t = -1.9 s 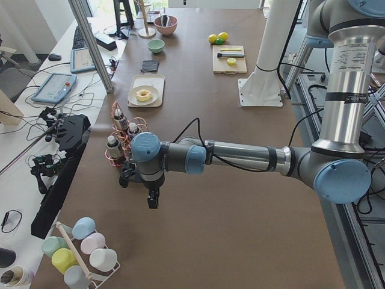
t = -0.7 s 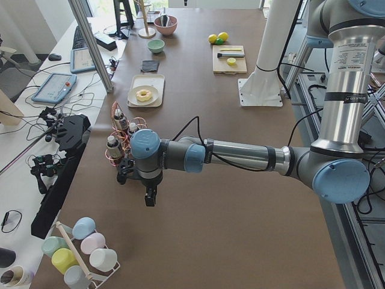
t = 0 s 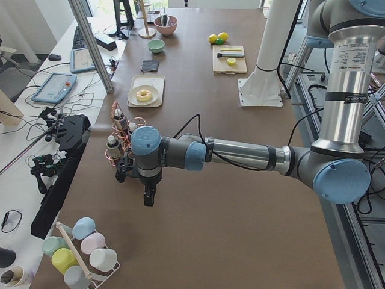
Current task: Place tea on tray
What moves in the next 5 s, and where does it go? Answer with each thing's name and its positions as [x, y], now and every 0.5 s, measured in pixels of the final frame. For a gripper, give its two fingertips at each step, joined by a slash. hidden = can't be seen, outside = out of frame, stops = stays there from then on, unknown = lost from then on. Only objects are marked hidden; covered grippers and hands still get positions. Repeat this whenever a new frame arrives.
robot's left gripper: [151, 202]/[155, 181] [151, 205]/[155, 184] [151, 205]/[155, 184] [151, 205]/[155, 184] [154, 207]/[158, 186] [154, 206]/[157, 184] [148, 183]/[155, 164] [145, 161]/[151, 143] [147, 143]/[153, 126] [149, 129]/[154, 115] [141, 126]/[146, 113]

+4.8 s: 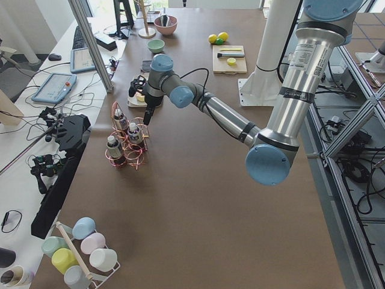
tea bottle with white cap: [136, 139] [136, 139] [136, 139] [136, 139] [136, 139] [136, 139] [136, 139] [134, 136] [132, 133] [134, 123] [144, 109]
robot's left gripper: [146, 125]/[151, 111] [138, 127]/[143, 115] [133, 133]/[139, 121] [131, 133]/[137, 121] [130, 131]/[136, 120] [129, 131]/[135, 120] [130, 132]/[135, 123] [131, 130]/[134, 126] [126, 125]/[129, 120] [129, 107]/[131, 102] [134, 99]/[136, 94]

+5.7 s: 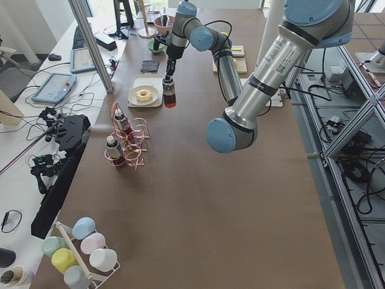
tea bottle with white cap: [169, 93] [178, 84] [187, 75] [188, 77] stops
robot's left gripper: [166, 81]/[166, 77] [179, 66]/[179, 62] [186, 62]/[186, 59] [188, 66]/[188, 63] [189, 68]/[189, 65] [189, 70]/[188, 67] [188, 70]/[188, 63] [176, 66]/[176, 57] [165, 79]/[167, 69] [162, 99]/[163, 89] [150, 129]/[155, 116]

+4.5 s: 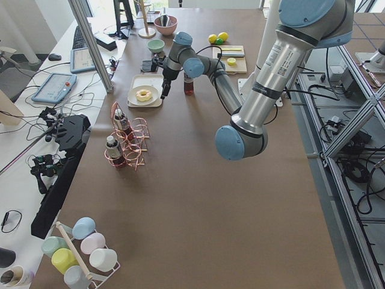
robot's left gripper: [162, 101]/[163, 90] [150, 130]/[155, 118] [137, 168]/[147, 152] [137, 191]/[148, 173] [141, 195]/[152, 176] [141, 197]/[152, 177] [141, 199]/[152, 179] [142, 200]/[152, 180] [140, 204]/[150, 183] [138, 207]/[148, 187] [138, 208]/[148, 187]
robot's right gripper: [181, 9]/[180, 4] [181, 9]/[180, 4] [178, 8]/[178, 3] [175, 12]/[175, 8] [176, 21]/[176, 18] [181, 35]/[182, 31] [188, 51]/[188, 43] [193, 61]/[192, 53] [190, 68]/[188, 60] [189, 70]/[188, 63] [189, 71]/[189, 65]

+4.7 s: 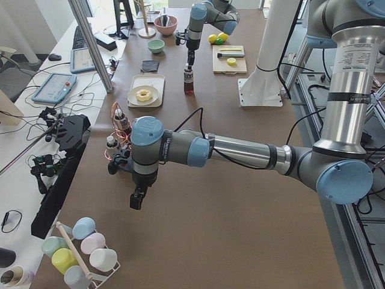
tea bottle with white cap: [189, 80] [189, 80] [189, 80] [187, 78] [178, 71] [162, 63] [146, 63] [145, 65] [145, 67] stops
robot's right gripper: [189, 70]/[189, 64] [189, 71]/[189, 65] [189, 71]/[189, 66] [188, 68]/[187, 65] [180, 59]/[180, 56] [161, 50]/[162, 47] [144, 51]/[145, 48] [142, 54]/[143, 51] [143, 56]/[143, 54] [145, 58]/[145, 55] [145, 59]/[147, 54]

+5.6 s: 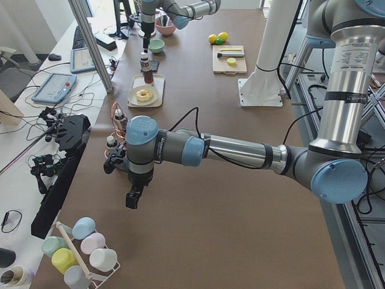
robot's left gripper: [134, 207]/[145, 186] [134, 206]/[145, 186] [135, 207]/[146, 187] [137, 209]/[147, 188] [138, 211]/[148, 190] [148, 219]/[157, 197] [156, 219]/[163, 197] [157, 213]/[162, 190] [157, 210]/[161, 187] [154, 208]/[159, 186] [153, 207]/[158, 185]
robot's right gripper: [146, 54]/[148, 46] [162, 35]/[163, 26] [175, 23]/[174, 13] [185, 8]/[182, 0] [190, 5]/outside stops

